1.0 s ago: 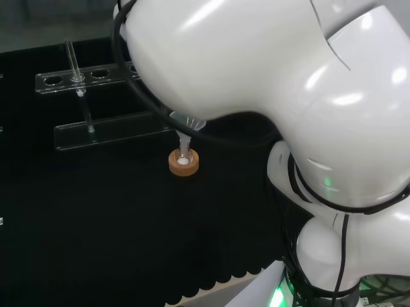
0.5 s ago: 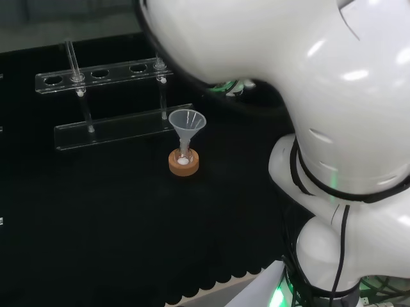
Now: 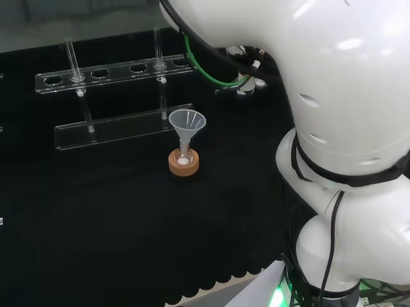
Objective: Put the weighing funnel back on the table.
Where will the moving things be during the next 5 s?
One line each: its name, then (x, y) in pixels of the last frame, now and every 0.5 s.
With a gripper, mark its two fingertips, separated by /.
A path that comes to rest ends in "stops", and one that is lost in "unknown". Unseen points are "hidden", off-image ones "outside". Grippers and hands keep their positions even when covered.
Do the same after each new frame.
clear glass weighing funnel: (239, 90) (242, 93) (240, 100) (239, 107) (240, 113) (242, 117) (242, 119) (240, 119) (237, 119) stops
robot gripper: (245, 93)/(248, 84) (249, 98)/(250, 88) (247, 104)/(249, 94) (246, 111)/(248, 101) (247, 117)/(249, 108) (249, 121)/(251, 111) (249, 123)/(251, 113) (248, 125)/(250, 114) (246, 126)/(250, 112) (244, 128)/(251, 109) (247, 123)/(257, 104)

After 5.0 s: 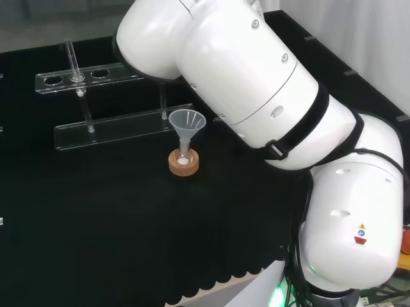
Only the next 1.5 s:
robot gripper: (247, 123)/(257, 104) (259, 115)/(276, 99) (275, 107)/(298, 95) (287, 109)/(311, 97)

